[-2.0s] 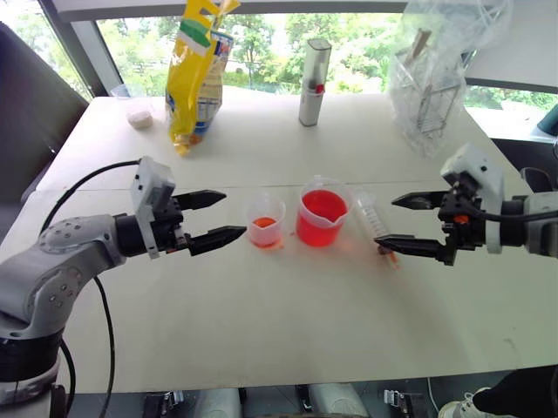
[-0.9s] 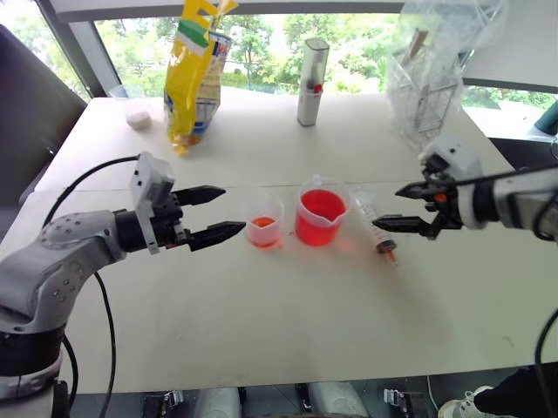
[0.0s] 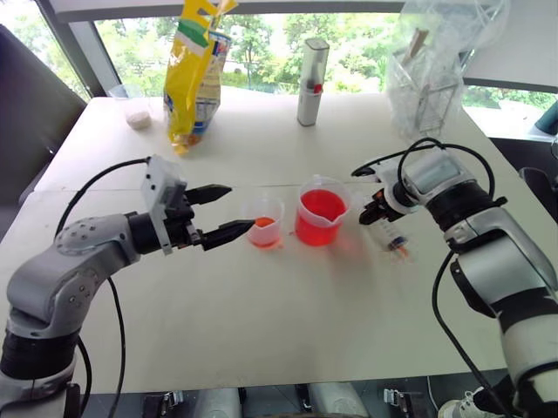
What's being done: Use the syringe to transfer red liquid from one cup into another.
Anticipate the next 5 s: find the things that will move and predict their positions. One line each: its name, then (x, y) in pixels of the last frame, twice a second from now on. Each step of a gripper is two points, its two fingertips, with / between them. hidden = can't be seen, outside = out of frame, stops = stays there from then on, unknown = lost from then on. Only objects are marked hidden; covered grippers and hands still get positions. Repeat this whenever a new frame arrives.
clear plastic syringe: (380, 221) (385, 174) (356, 112) (325, 154) (317, 170) (318, 170) (319, 168) (323, 164) (323, 163) (315, 163) (312, 119)
left gripper: (233, 189)/(255, 221) (233, 170)/(255, 202) (250, 147)/(267, 181) (285, 123)/(300, 159) (315, 111)/(329, 140) (325, 122)/(329, 129) (327, 120)/(331, 126) (331, 113)/(335, 119) (332, 109)/(336, 114) (323, 71)/(339, 105) (237, 67)/(259, 96)
right gripper: (370, 206)/(359, 220) (375, 167)/(365, 173) (357, 100)/(334, 112) (329, 145)/(306, 157) (322, 158)/(299, 172) (324, 157)/(300, 172) (325, 157)/(302, 171) (329, 158)/(306, 170) (330, 159)/(307, 172) (322, 165)/(299, 179) (318, 119)/(292, 136)

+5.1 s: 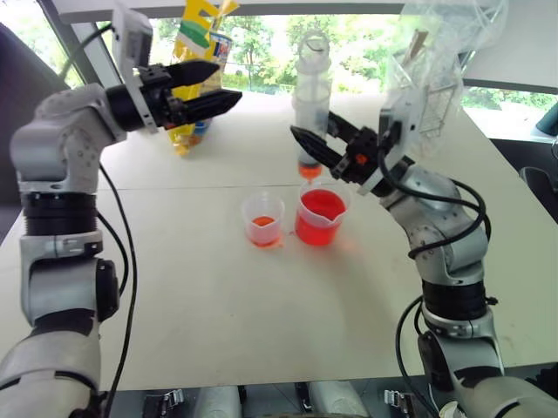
clear plastic syringe: (311, 110) (248, 155) (251, 170) (252, 173) (253, 177) (253, 178) (253, 178) (264, 149) (298, 130) (381, 167) (381, 212)
left gripper: (220, 66)/(242, 94) (185, 55)/(212, 84) (230, 57)/(253, 82) (242, 94)/(257, 111) (247, 121)/(253, 129) (248, 129)/(252, 135) (248, 130)/(253, 137) (234, 138)/(259, 166) (211, 159)/(233, 186) (223, 171)/(244, 201) (225, 174)/(246, 206)
right gripper: (317, 110)/(290, 127) (255, 153)/(232, 171) (259, 165)/(237, 181) (258, 167)/(237, 184) (258, 169)/(237, 187) (258, 169)/(236, 187) (257, 166)/(236, 184) (270, 138)/(248, 156) (301, 121)/(281, 133) (375, 156)/(363, 164) (373, 198)/(361, 209)

